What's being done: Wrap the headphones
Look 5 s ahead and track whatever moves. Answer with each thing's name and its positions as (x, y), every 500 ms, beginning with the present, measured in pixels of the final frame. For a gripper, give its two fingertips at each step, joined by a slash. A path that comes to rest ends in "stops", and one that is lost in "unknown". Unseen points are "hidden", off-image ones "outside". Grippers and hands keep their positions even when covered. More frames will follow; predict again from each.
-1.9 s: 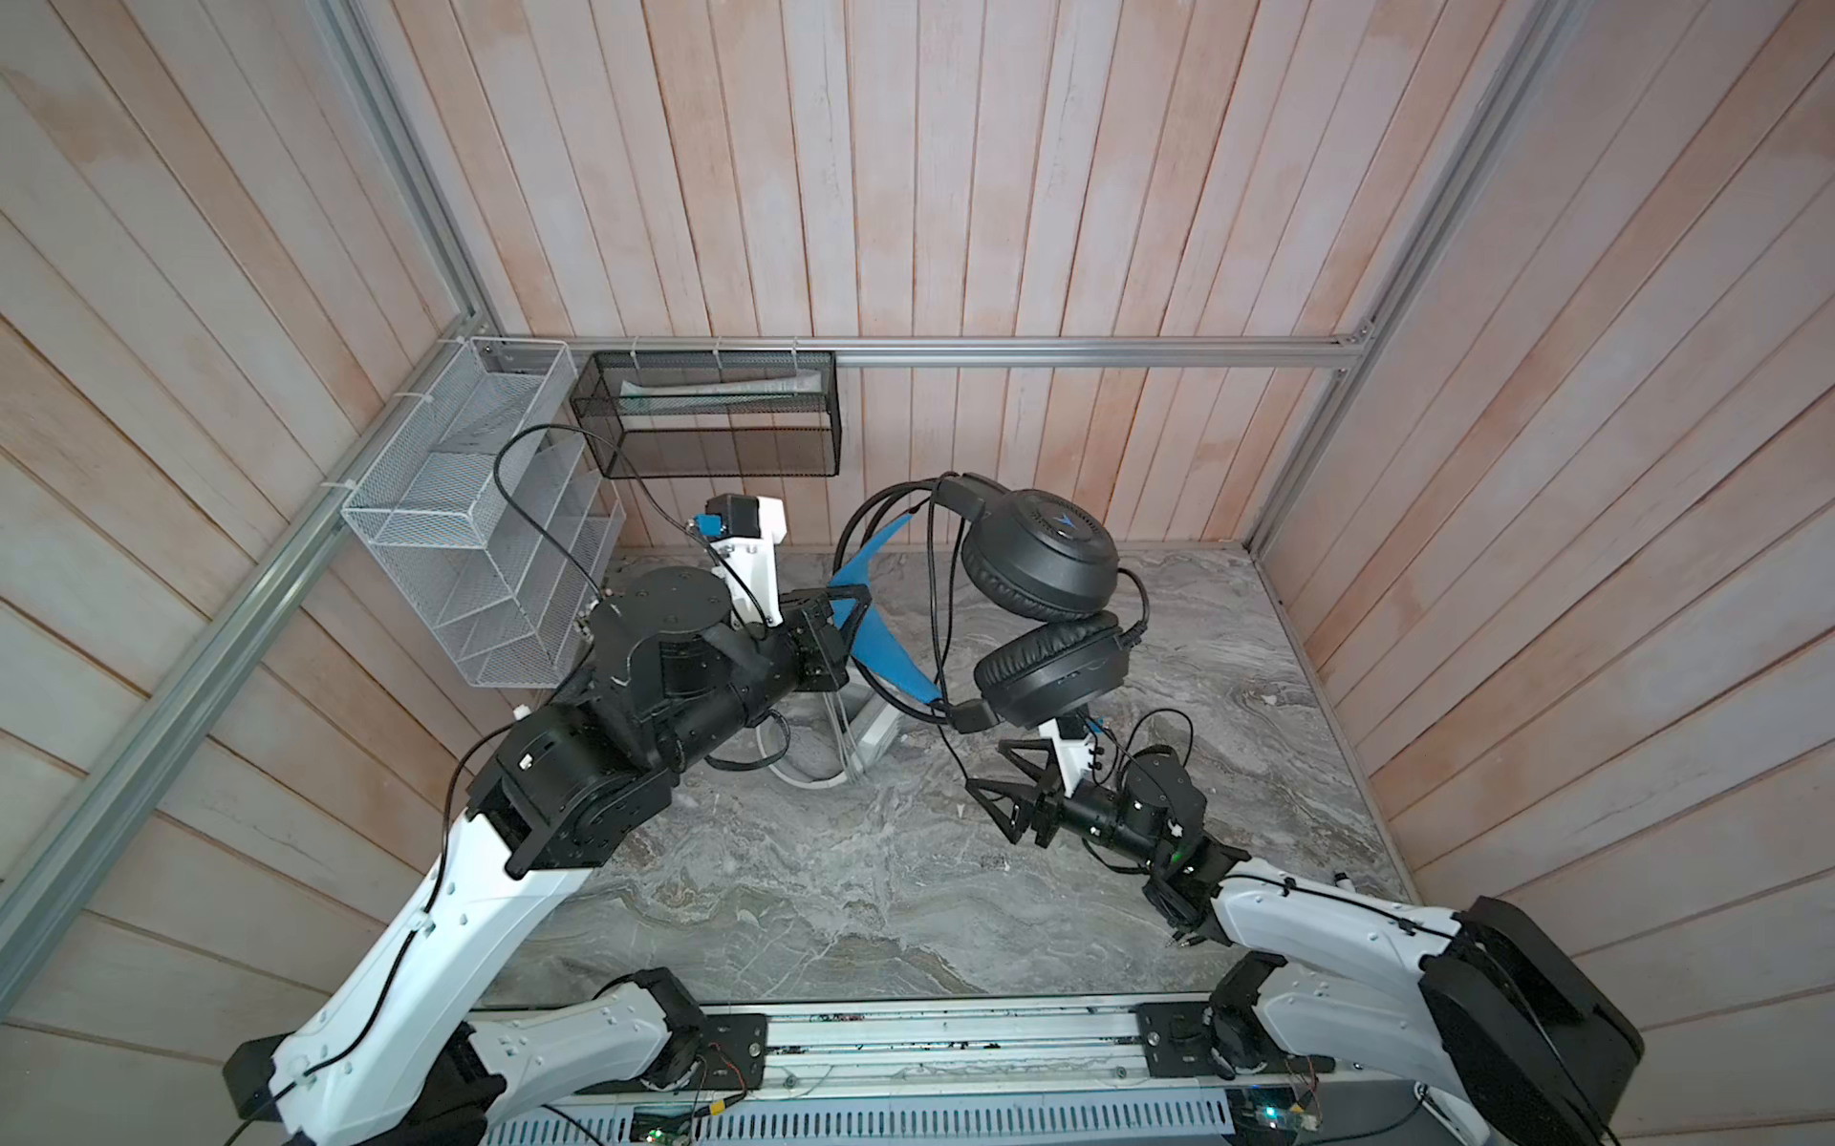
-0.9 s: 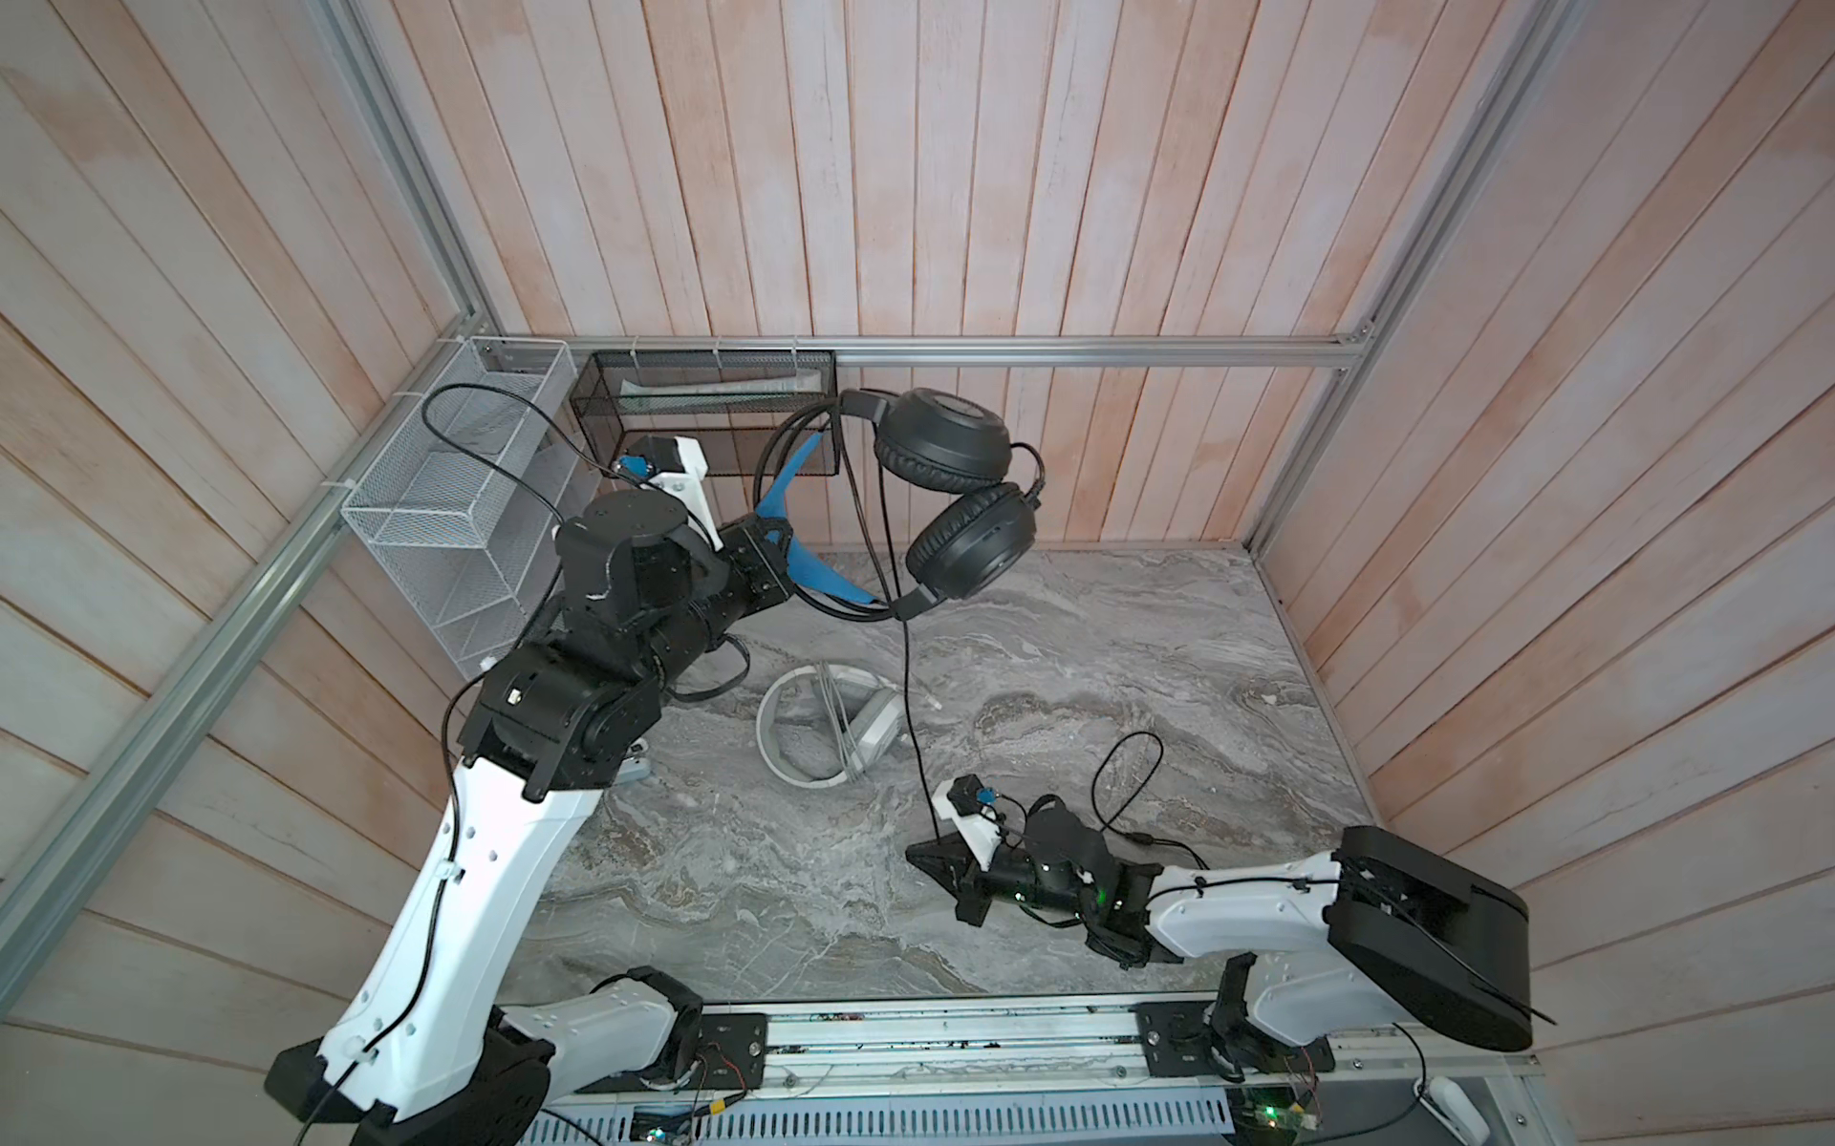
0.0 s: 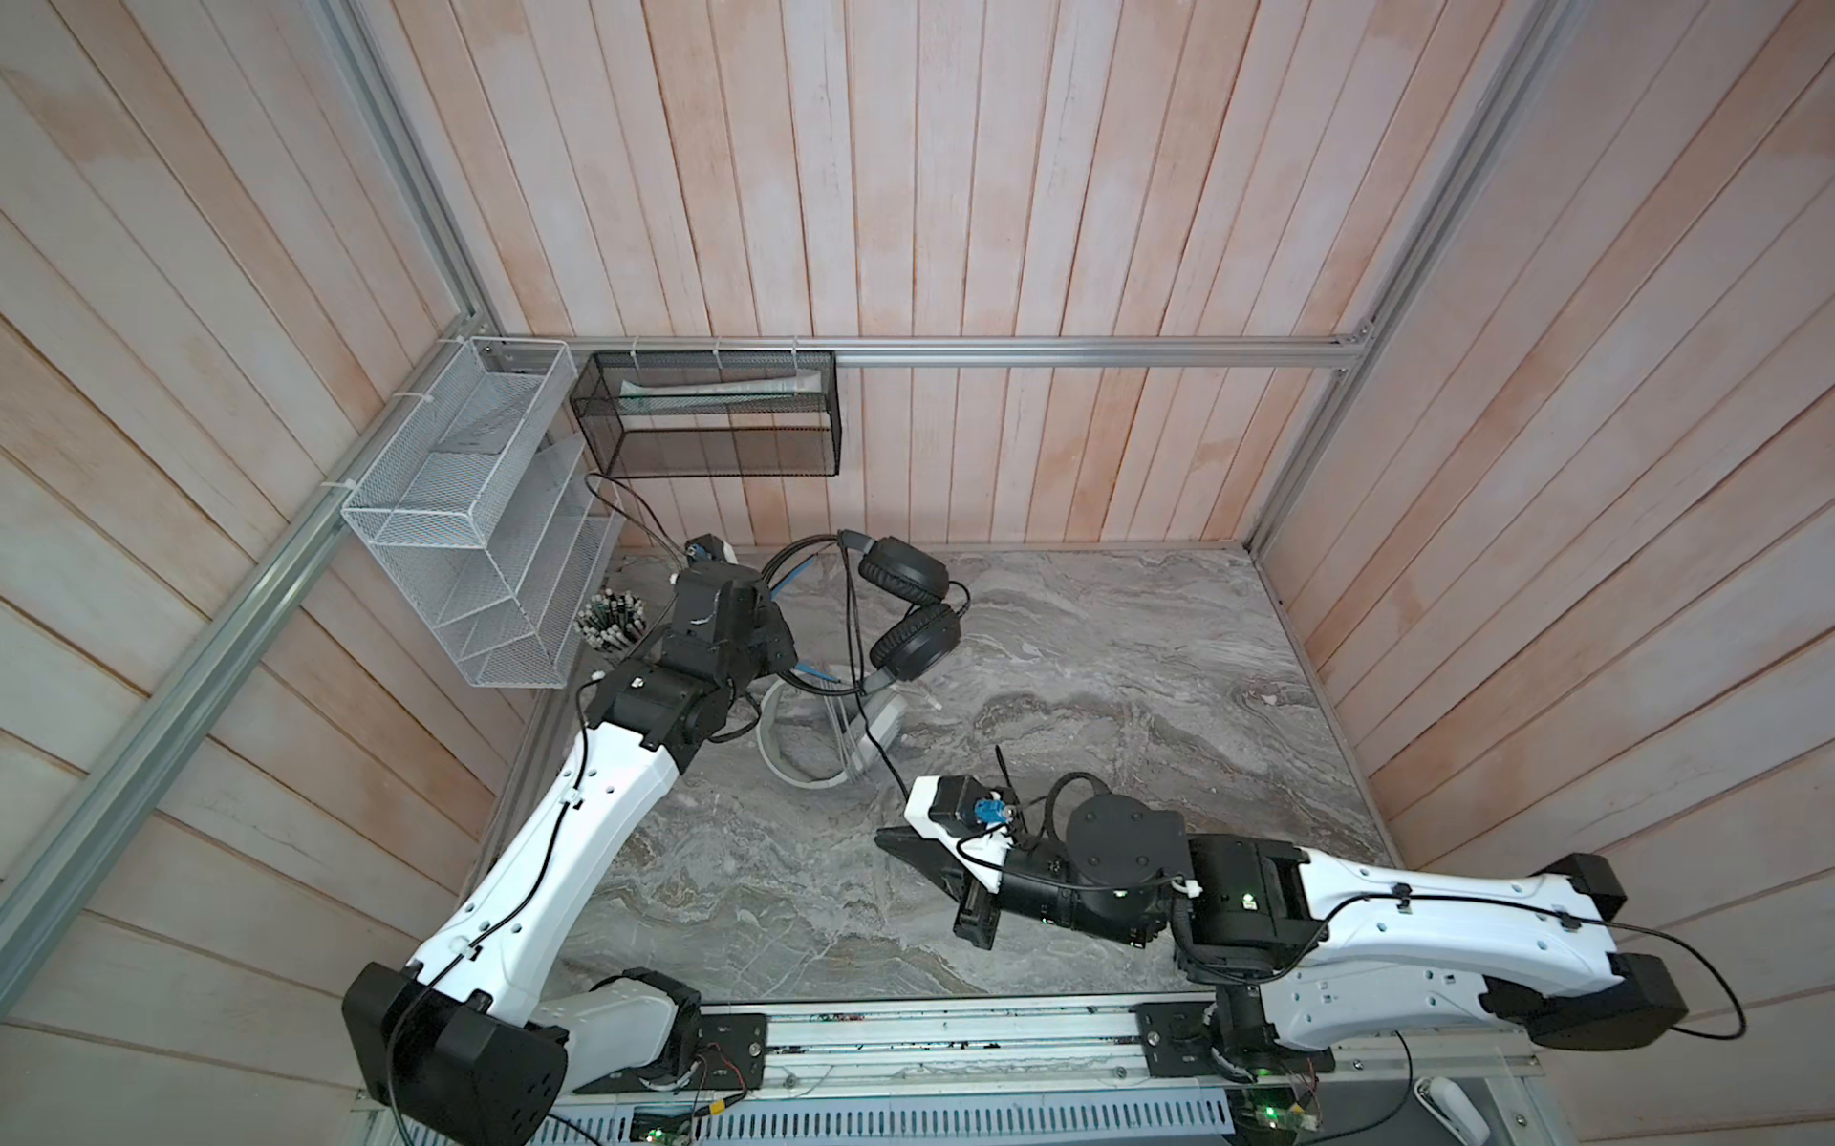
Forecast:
black and blue headphones: (869, 613) (877, 682) (895, 705) (917, 745) (923, 759) (929, 774) (929, 769) (929, 744) (933, 691) (940, 622) (952, 599)
robot's left gripper: (763, 625)/(767, 624) (779, 678)/(783, 677) (801, 692)/(806, 692) (824, 713)/(828, 714) (831, 715)/(835, 716) (830, 726)/(834, 728) (828, 716)/(833, 718) (820, 708)/(824, 709) (819, 675)/(823, 675) (814, 618)/(819, 618) (824, 600)/(828, 598)
robot's right gripper: (877, 838)/(878, 837) (884, 761)/(884, 760) (861, 714)/(861, 713) (920, 623)/(920, 622) (938, 603)/(938, 602) (955, 618)/(965, 609) (970, 644)/(980, 636) (962, 656)/(965, 654) (945, 701)/(965, 684) (956, 781)/(988, 743) (945, 764)/(983, 736)

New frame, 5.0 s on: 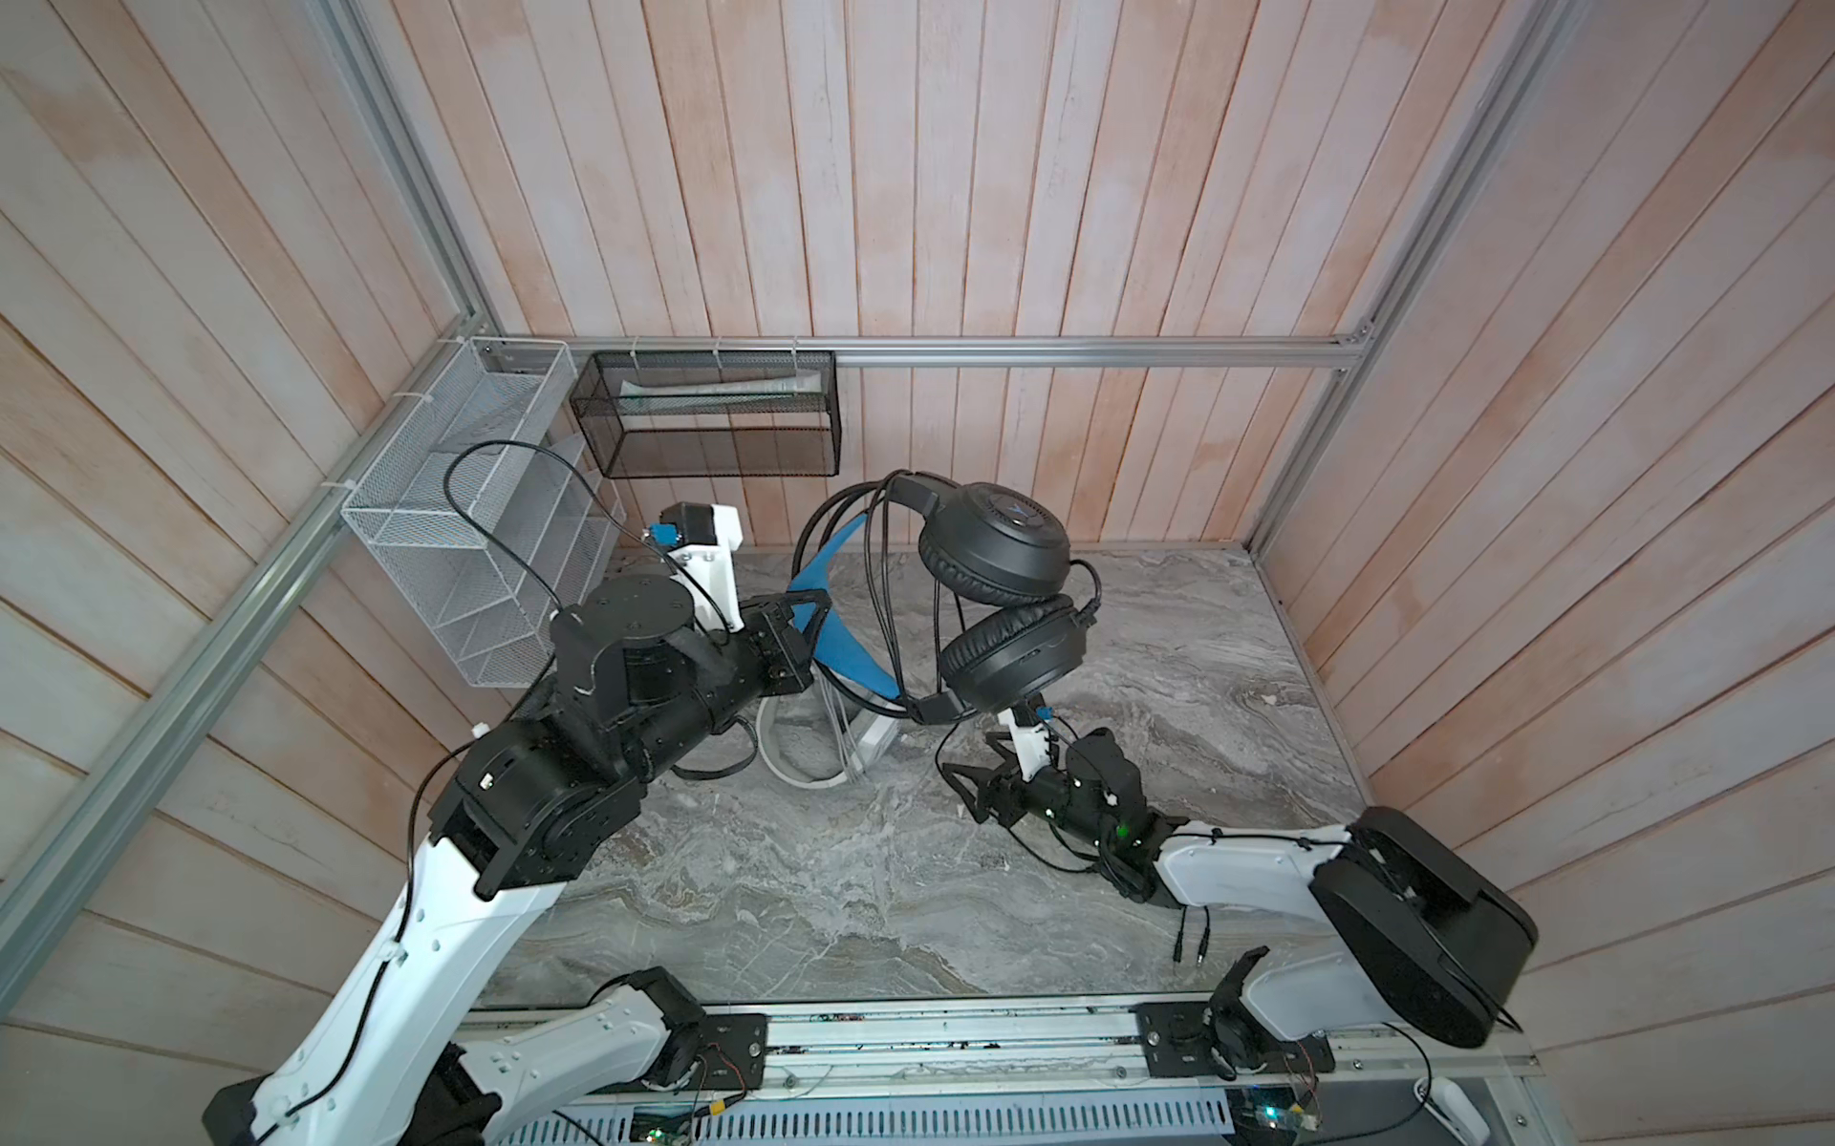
black and blue headphones: (952, 599) (963, 587) (933, 554) (904, 520) (892, 518) (897, 544) (944, 666) (972, 765) (967, 821) (953, 849) (946, 839)
robot's left gripper: (824, 600)/(828, 598) (834, 589)/(839, 588) (839, 586)/(844, 584) (815, 555)/(820, 553) (787, 525)/(791, 523) (802, 553)/(806, 551) (844, 646)/(849, 647) (871, 684)/(876, 686) (870, 734)/(874, 738) (858, 763)/(862, 767) (838, 753)/(843, 756)
robot's right gripper: (945, 764)/(983, 736) (920, 756)/(950, 739) (932, 755)/(932, 755) (912, 821)/(913, 820) (913, 916)/(914, 914) (904, 946)/(905, 944) (989, 832)/(990, 829) (1104, 743)/(1106, 740) (1121, 740)/(1122, 737) (1051, 676)/(1053, 674) (1061, 656)/(1063, 655)

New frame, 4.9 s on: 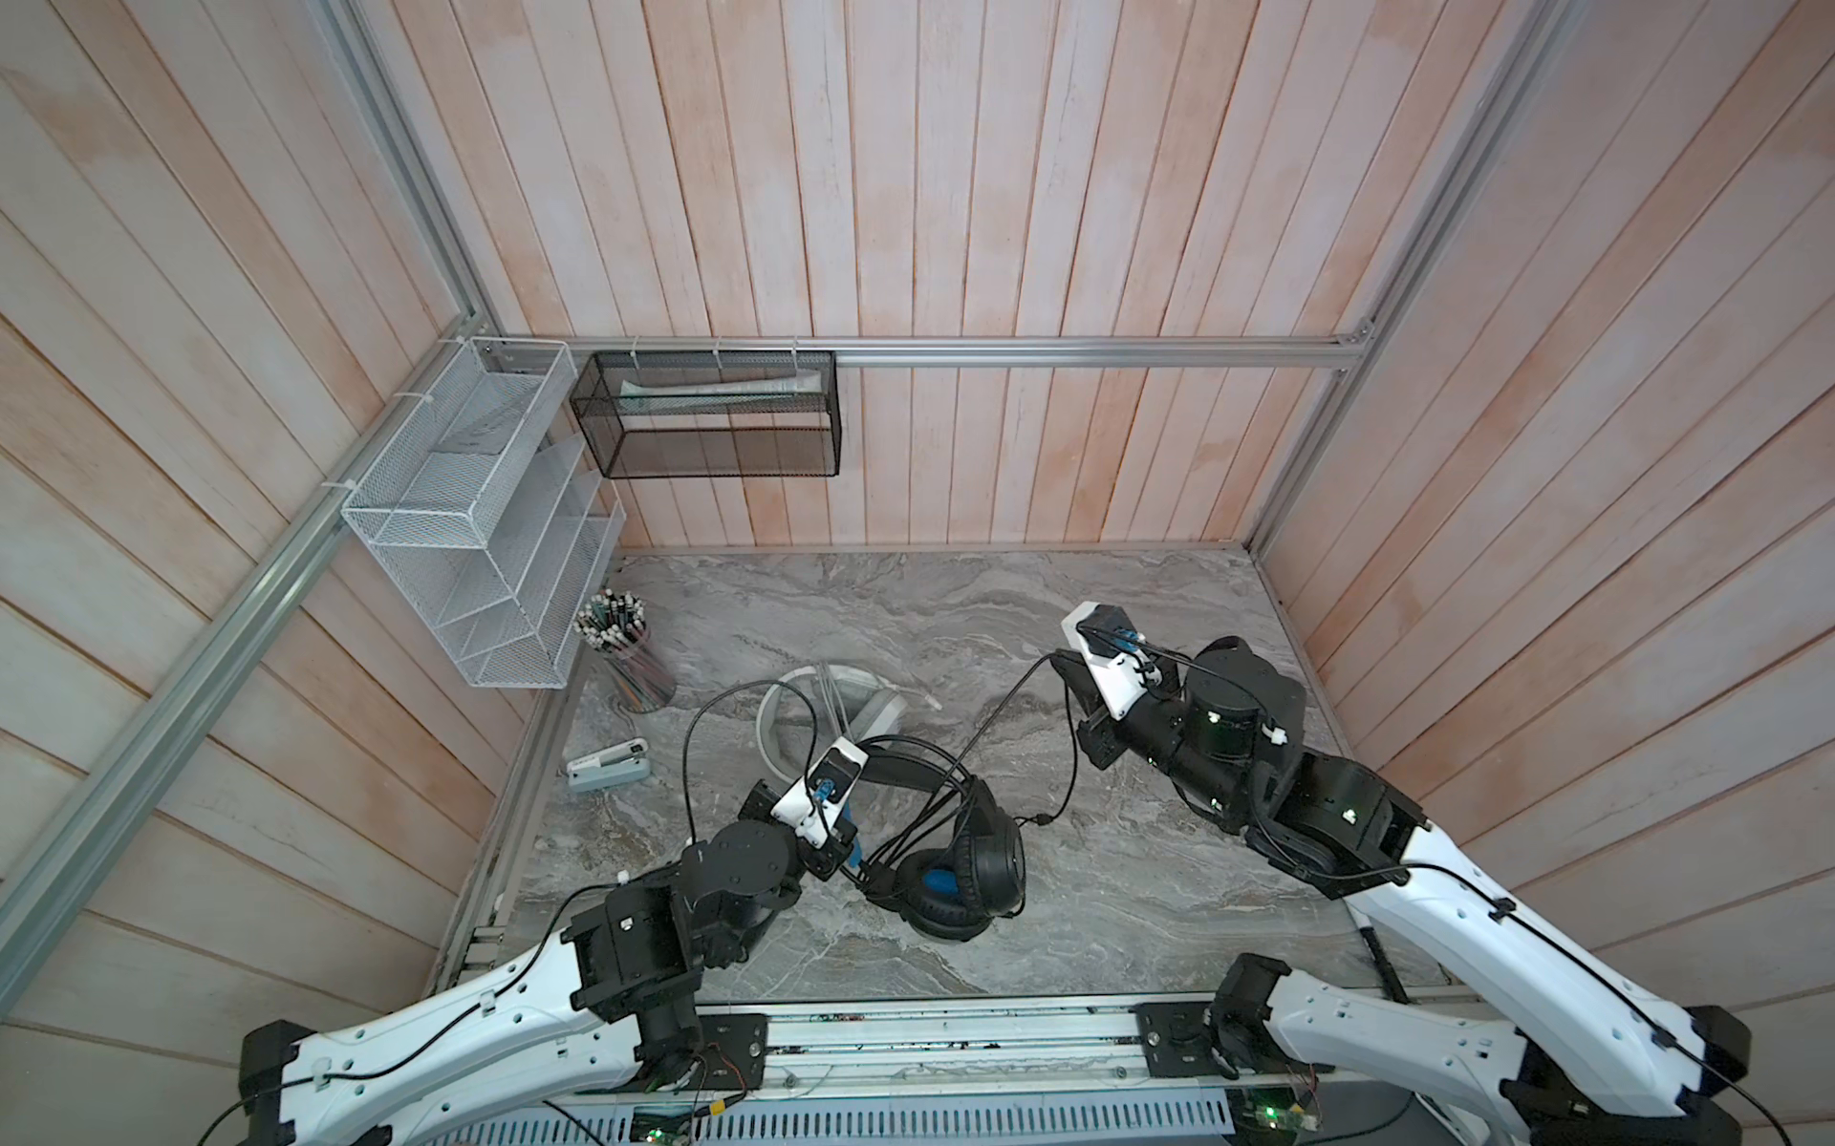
black and blue headphones: (946, 842) (943, 828) (937, 794) (960, 758) (988, 662) (1016, 604) (1018, 598) (1018, 593) (985, 551) (938, 511) (895, 540)
robot's left gripper: (843, 758)/(847, 761) (837, 748)/(842, 751) (826, 718)/(831, 721) (841, 694)/(846, 696) (841, 609)/(846, 610) (861, 573)/(866, 573) (859, 570)/(865, 570) (861, 569)/(867, 569) (848, 565)/(854, 565) (786, 503)/(792, 502) (771, 534)/(776, 533)
robot's right gripper: (1053, 659)/(1055, 657) (1054, 650)/(1055, 649) (1017, 655)/(1019, 654) (984, 649)/(986, 648) (977, 695)/(994, 679) (961, 735)/(983, 708) (928, 786)/(947, 756) (916, 793)/(927, 781) (902, 783)/(903, 782) (884, 881)/(885, 880) (870, 938)/(871, 936)

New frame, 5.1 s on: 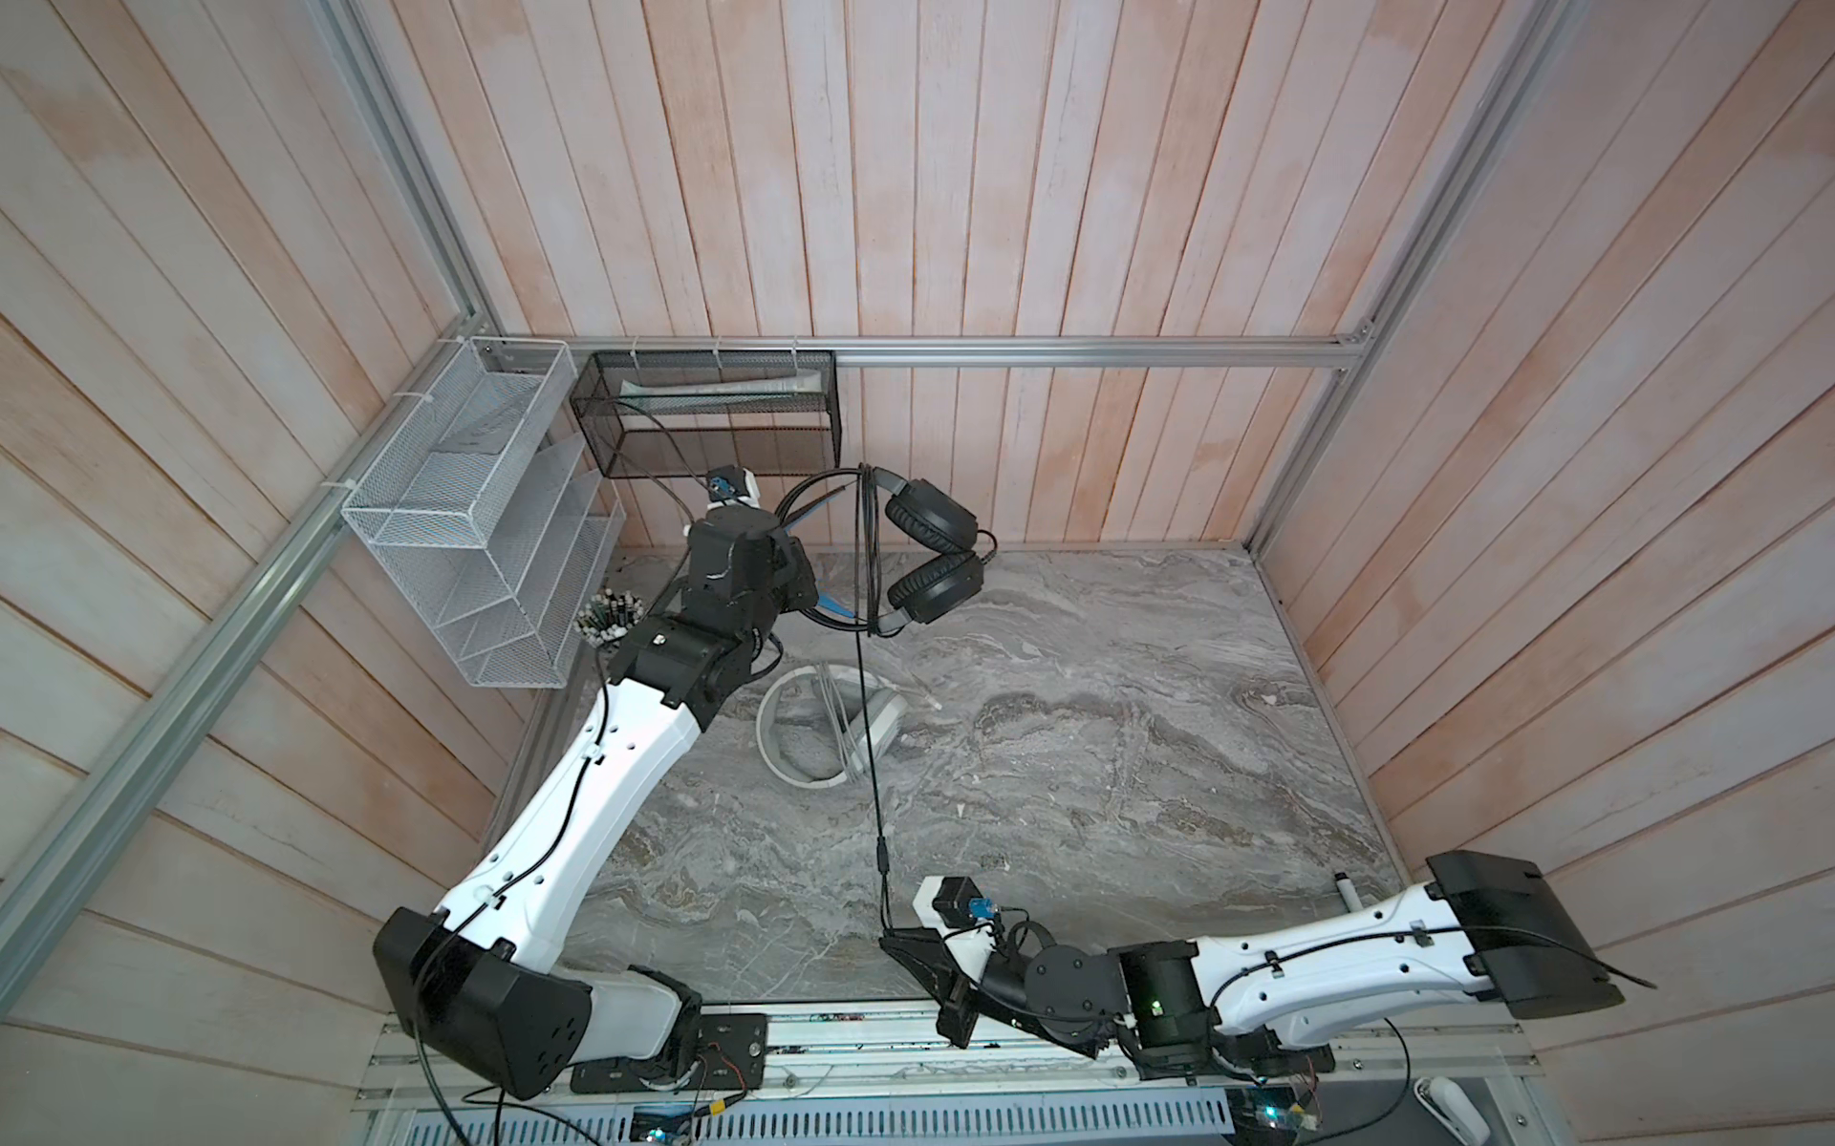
black and blue headphones: (889, 553) (880, 602) (875, 622) (872, 622) (872, 622) (872, 622) (874, 622) (872, 619) (869, 626) (867, 620) (872, 645)
robot's left gripper: (777, 548)/(781, 547) (778, 601)/(783, 600) (774, 620)/(779, 619) (773, 620)/(777, 619) (773, 620)/(777, 619) (773, 620)/(777, 619) (773, 621)/(778, 620) (771, 620)/(776, 619) (772, 628)/(776, 627) (775, 623)/(779, 621) (773, 644)/(778, 643)
robot's right gripper: (877, 941)/(878, 939) (889, 905)/(890, 903) (893, 893)/(894, 890) (892, 933)/(893, 931) (888, 931)/(889, 929) (888, 946)/(889, 944) (859, 978)/(860, 975) (877, 943)/(878, 941) (852, 990)/(852, 988) (857, 964)/(857, 963) (837, 998)/(838, 995)

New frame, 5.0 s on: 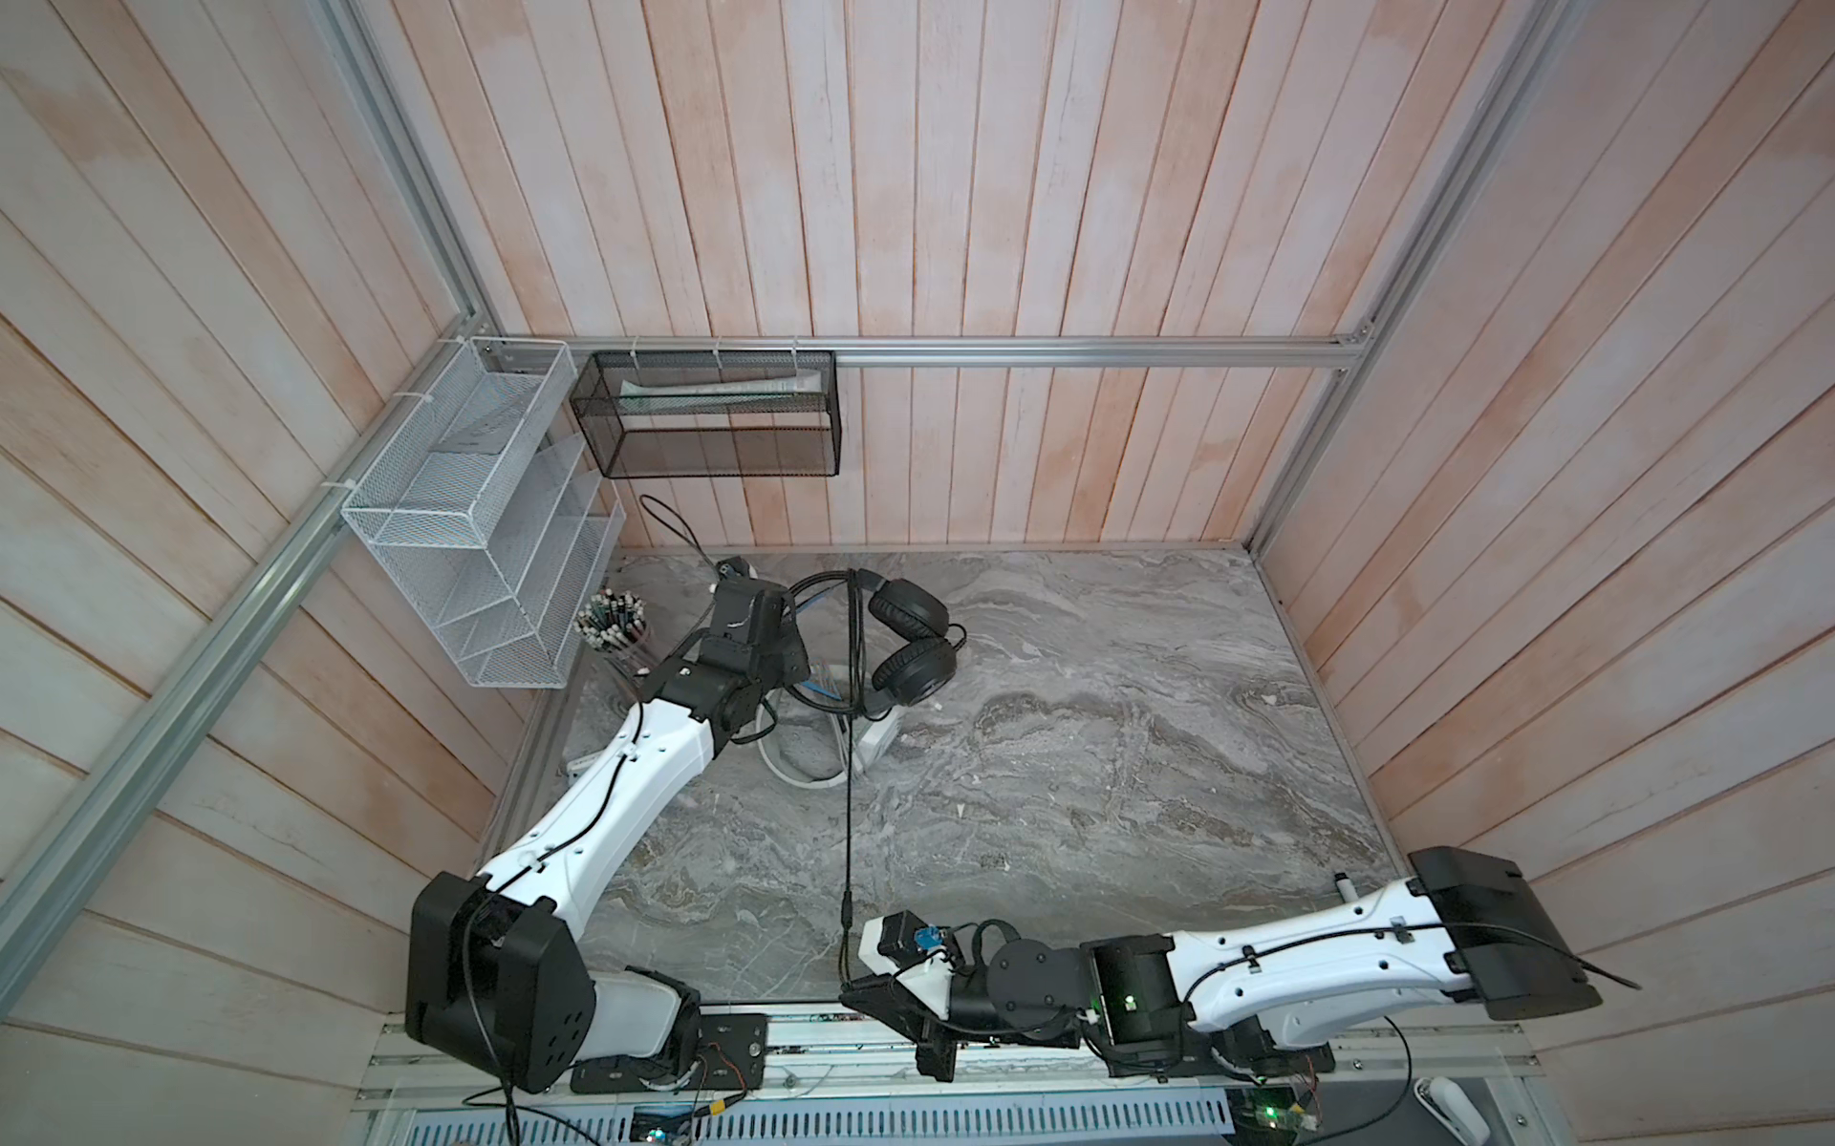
black and blue headphones: (872, 645) (900, 690) (906, 765) (914, 800) (917, 815) (920, 804) (923, 794) (938, 738) (945, 731) (983, 733) (1019, 746)
robot's left gripper: (773, 644)/(778, 643) (800, 670)/(805, 670) (803, 712)/(808, 714) (816, 740)/(820, 742) (815, 745)/(819, 748) (811, 732)/(815, 734) (820, 723)/(824, 725) (817, 672)/(821, 673) (820, 678)/(826, 679) (862, 690)/(866, 690) (912, 722)/(916, 722)
robot's right gripper: (837, 998)/(838, 995) (892, 901)/(893, 898) (964, 736)/(965, 734) (980, 669)/(981, 667) (973, 681)/(974, 679) (964, 708)/(964, 707) (958, 715)/(963, 704) (955, 745)/(970, 713) (1016, 747)/(1044, 708) (1096, 711)/(1144, 691) (1240, 701)/(1295, 722)

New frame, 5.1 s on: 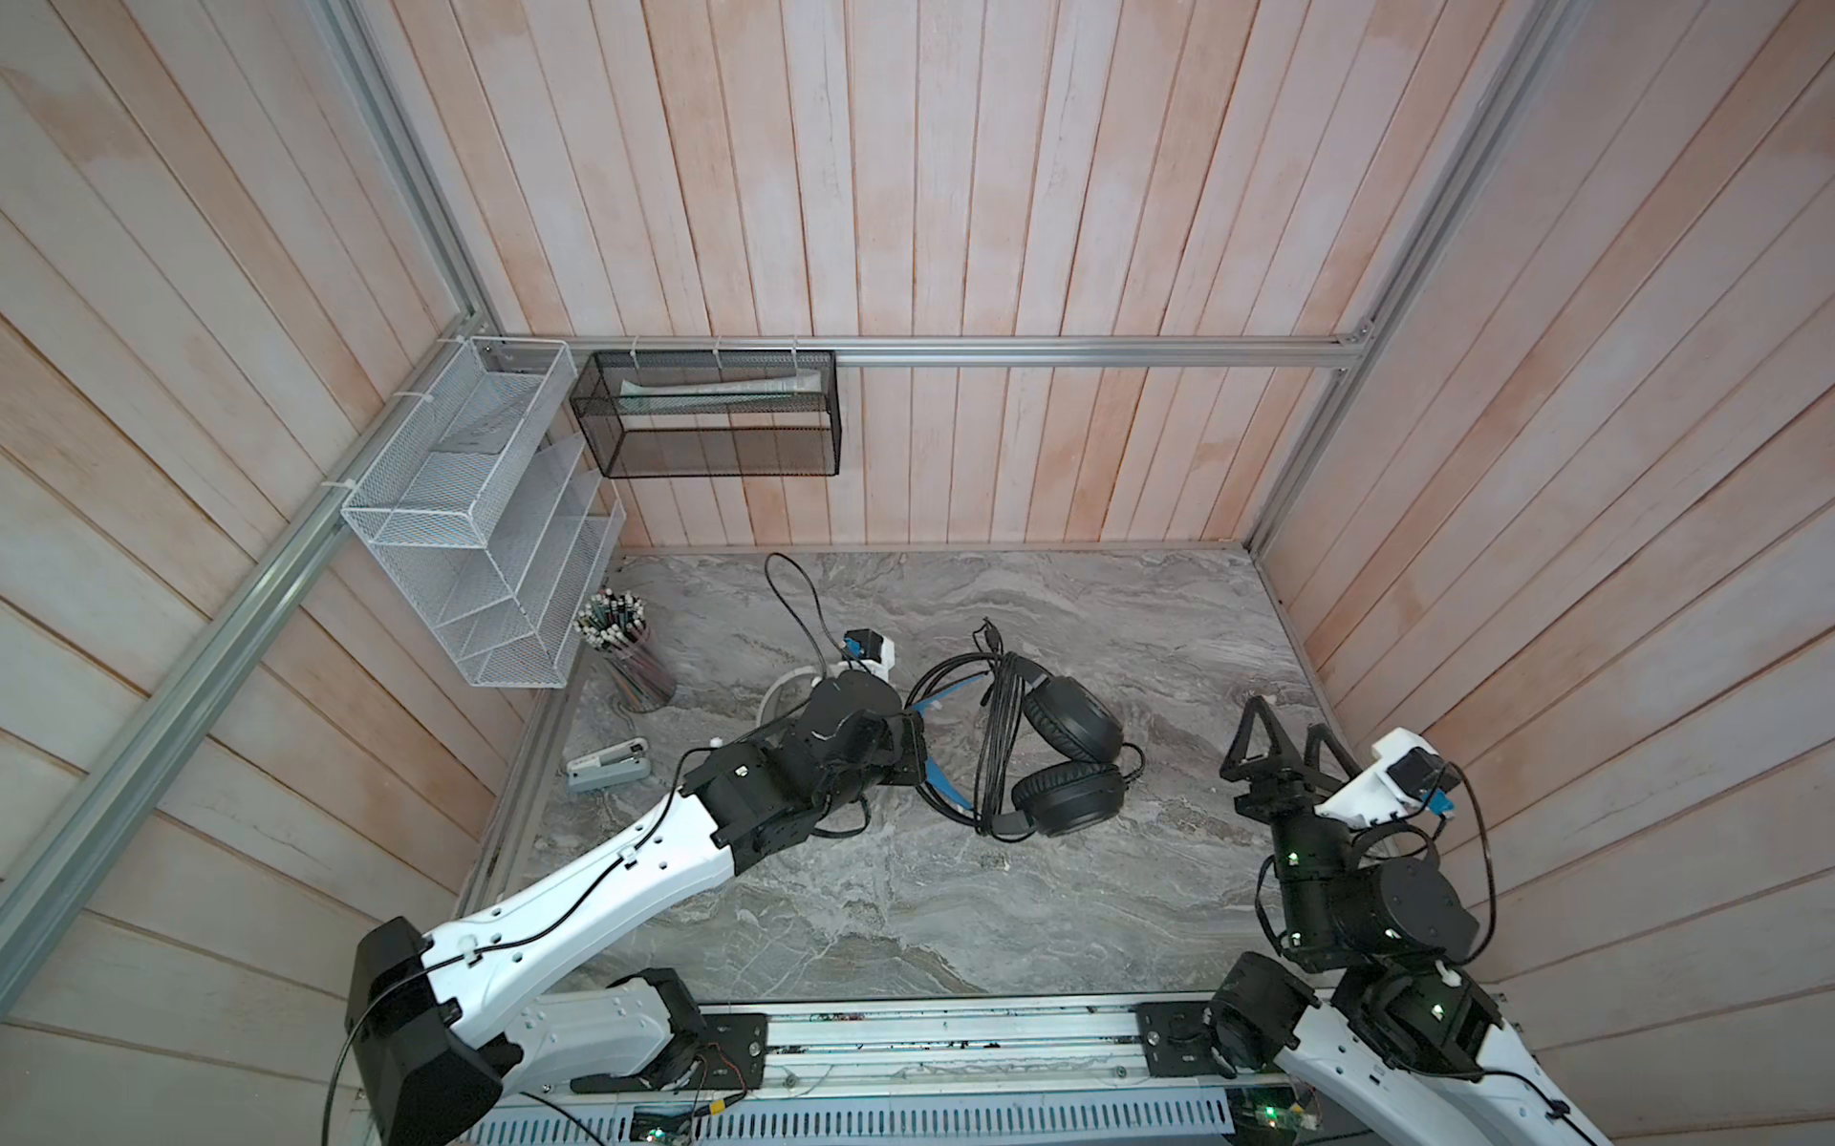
black and blue headphones: (1024, 748) (1055, 756) (1060, 766) (1054, 776) (1048, 783) stops
robot's left gripper: (918, 725)/(922, 725) (958, 740)/(962, 740) (973, 752)/(977, 751) (971, 765)/(975, 765) (964, 779)/(968, 778) (953, 788)/(988, 784) (959, 756)/(1012, 750) (960, 721)/(1017, 718) (841, 620)/(914, 611) (721, 709)/(793, 688) (660, 756)/(733, 725)
robot's right gripper: (1257, 704)/(1311, 728) (1254, 709)/(1311, 735) (1243, 707)/(1301, 732) (1150, 702)/(1210, 710) (1116, 709)/(1173, 714) (1121, 711)/(1178, 716) (1135, 712)/(1192, 718) (1138, 719)/(1196, 725) (1135, 709)/(1208, 719) (1085, 716)/(1158, 717) (1129, 680)/(1211, 693)

